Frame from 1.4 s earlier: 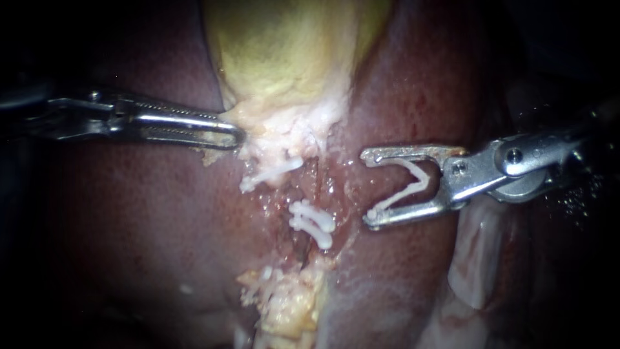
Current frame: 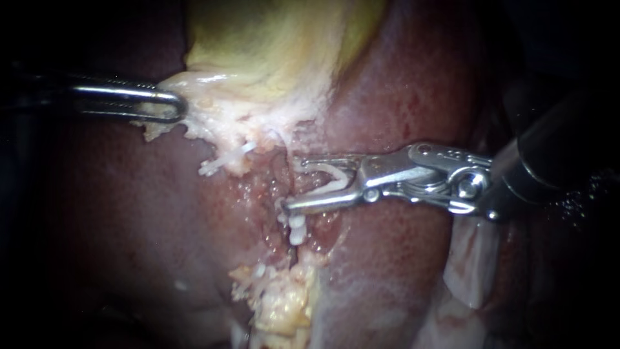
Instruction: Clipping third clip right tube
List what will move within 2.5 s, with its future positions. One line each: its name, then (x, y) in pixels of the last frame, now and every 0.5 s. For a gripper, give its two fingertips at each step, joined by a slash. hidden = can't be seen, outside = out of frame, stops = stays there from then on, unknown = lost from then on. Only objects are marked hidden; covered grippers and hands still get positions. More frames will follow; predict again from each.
white surgical clip: (322, 182) (311, 188) (301, 193) (290, 184) (285, 164) (284, 166)
right gripper: (294, 163)/(286, 207) (280, 169)/(276, 213) (266, 175)/(266, 219) (253, 165)/(254, 209) (248, 148)/(249, 187) (246, 152)/(248, 188)

